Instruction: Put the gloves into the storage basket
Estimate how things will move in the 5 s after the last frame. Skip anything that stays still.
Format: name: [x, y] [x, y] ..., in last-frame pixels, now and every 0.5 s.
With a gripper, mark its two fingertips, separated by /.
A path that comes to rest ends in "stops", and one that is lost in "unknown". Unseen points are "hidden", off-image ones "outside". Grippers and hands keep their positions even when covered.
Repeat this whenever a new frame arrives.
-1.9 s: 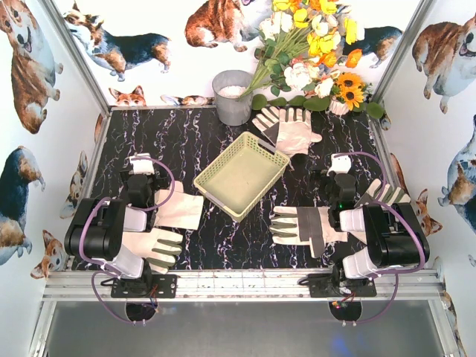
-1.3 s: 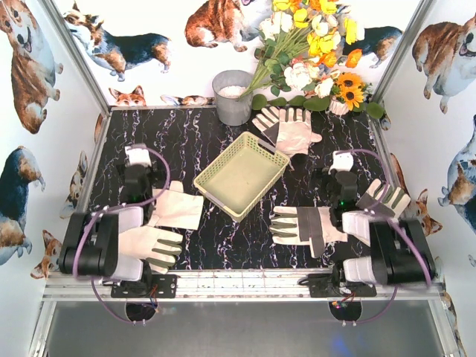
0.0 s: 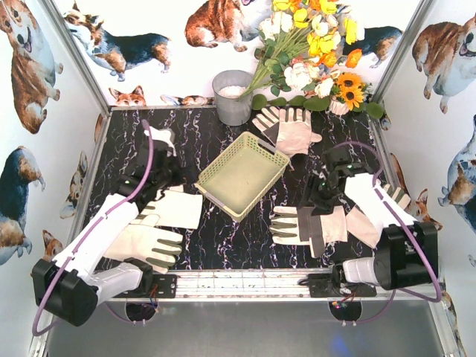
cream glove with grey band: [309, 227] [307, 225] [300, 208] [300, 208] [300, 209] [299, 212] [298, 222] [296, 222] [295, 222] [295, 222] [291, 222]
robot's left gripper: [175, 174]/[199, 171] [206, 186]/[230, 186] [236, 203]/[262, 205] [270, 197]/[292, 196] [287, 214]/[300, 216] [275, 219]/[283, 221] [269, 219]/[277, 220] [269, 207]/[281, 209] [273, 230]/[288, 232] [277, 242]/[290, 244] [272, 238]/[272, 238]
robot's right gripper: [297, 210]/[309, 215] [280, 219]/[290, 224] [273, 200]/[283, 205] [306, 175]/[318, 183] [304, 179]/[315, 186] [301, 190]/[311, 199] [289, 225]/[299, 232] [293, 212]/[304, 219] [300, 196]/[312, 205] [299, 197]/[311, 206] [298, 207]/[310, 216]

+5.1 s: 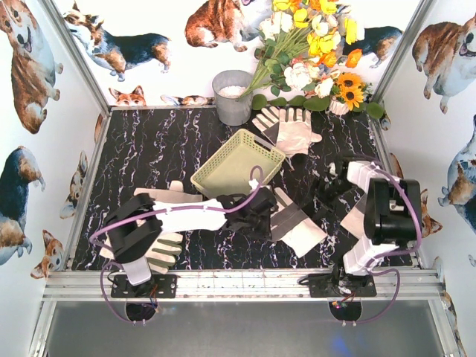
cream glove with grey band: [290, 222] [279, 226] [273, 228] [272, 227] [267, 228] [262, 229] stops
robot's left gripper: [271, 237]/[271, 237] [247, 234]/[249, 234] [240, 235]/[248, 234] [244, 235]/[247, 233] [238, 228]/[238, 228] [233, 231]/[233, 231] [220, 223]/[235, 217] [155, 229]/[167, 217] [143, 228]/[151, 220] [147, 228]/[151, 224] [147, 237]/[153, 232]
robot's right gripper: [298, 210]/[310, 219] [284, 228]/[297, 236] [286, 210]/[297, 215] [285, 213]/[293, 216] [285, 226]/[289, 228] [284, 232]/[288, 234] [285, 214]/[295, 219] [289, 207]/[301, 213] [294, 203]/[308, 210] stops

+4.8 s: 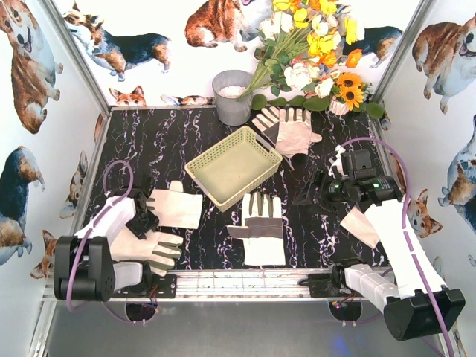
cream glove with olive finger sides: [144, 247] [146, 247] [148, 246] [181, 230] [221, 217] [242, 212] [253, 213] [258, 226] [259, 235] [258, 239] [255, 234]
robot's left gripper: [147, 236]/[152, 232] [149, 235]/[154, 231] [154, 233]/[154, 233] [179, 218]/[179, 218] [226, 199]/[226, 199] [243, 194]/[243, 194] [221, 183]/[240, 176] [241, 188]/[259, 191] [262, 199]/[274, 204] [262, 216]/[269, 220] [265, 214]/[268, 215]
robot's right gripper: [294, 204]/[307, 211] [294, 207]/[308, 214] [293, 207]/[306, 214] [274, 202]/[287, 207] [257, 215]/[268, 215] [256, 217]/[256, 217] [260, 213]/[260, 213] [270, 230]/[270, 230] [272, 239]/[272, 238] [276, 233]/[276, 233] [278, 225]/[278, 225]

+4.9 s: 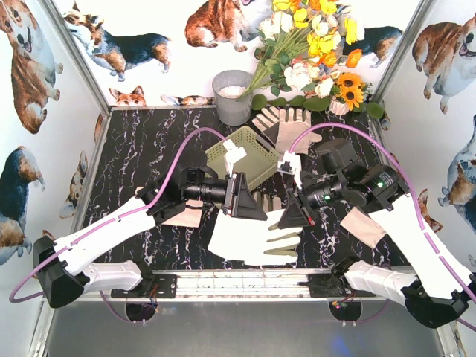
cream glove with olive finger sides: [254, 236] [259, 223] [256, 198] [257, 169] [267, 147] [271, 147] [269, 159] [267, 168] [264, 168] [264, 168] [265, 175]
robot's left gripper: [264, 215]/[268, 216] [270, 204]/[270, 204] [261, 182]/[261, 182] [248, 154]/[248, 154] [257, 128]/[257, 128] [246, 137]/[248, 132] [235, 164]/[247, 152] [265, 175]/[273, 167] [255, 156]/[260, 150] [247, 151]/[250, 147] [242, 155]/[244, 153]
robot's right gripper: [278, 226]/[278, 226] [282, 213]/[282, 213] [269, 190]/[287, 177] [282, 165]/[300, 170] [274, 155]/[285, 160] [272, 153]/[272, 153] [276, 167]/[276, 167] [267, 163]/[267, 163] [266, 169]/[266, 169] stops

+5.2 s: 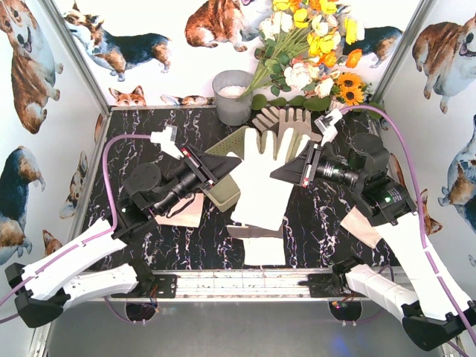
cream glove with olive finger sides: [266, 178] [268, 197] [270, 220] [267, 224] [263, 226] [263, 227] [262, 229] stops
robot's left gripper: [239, 158]/[240, 158] [237, 180]/[237, 180] [243, 218]/[243, 218] [240, 219]/[240, 219] [236, 222]/[236, 222] [236, 224]/[236, 224] [231, 226]/[234, 225] [235, 221]/[242, 221] [256, 230]/[258, 230] stops
robot's right gripper: [270, 174]/[270, 174] [273, 188]/[273, 188] [275, 220]/[275, 220] [270, 219]/[271, 219] [266, 222]/[266, 222] [266, 223]/[266, 223] [267, 226]/[267, 226] [269, 227]/[269, 227] [269, 227]/[269, 227] [269, 228]/[269, 228] [277, 222]/[281, 222]

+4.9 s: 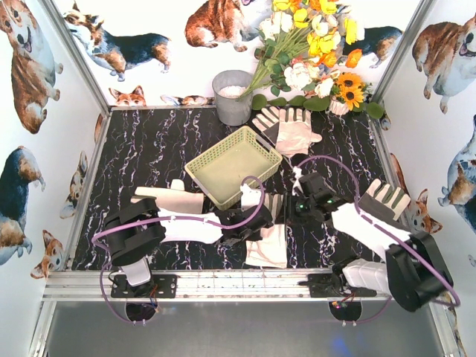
robot's left gripper: [258, 232]/[259, 232] [257, 232]/[261, 233] [250, 237]/[255, 238] [231, 232]/[245, 231] [227, 231]/[242, 226] [235, 229]/[244, 227] [240, 231]/[246, 230] [247, 231]/[254, 229] [244, 231]/[255, 228] stops
robot's right gripper: [275, 223]/[279, 223] [281, 227]/[281, 227] [281, 228]/[282, 228] [276, 220]/[291, 220] [279, 234]/[291, 235] [281, 243]/[286, 244] stops

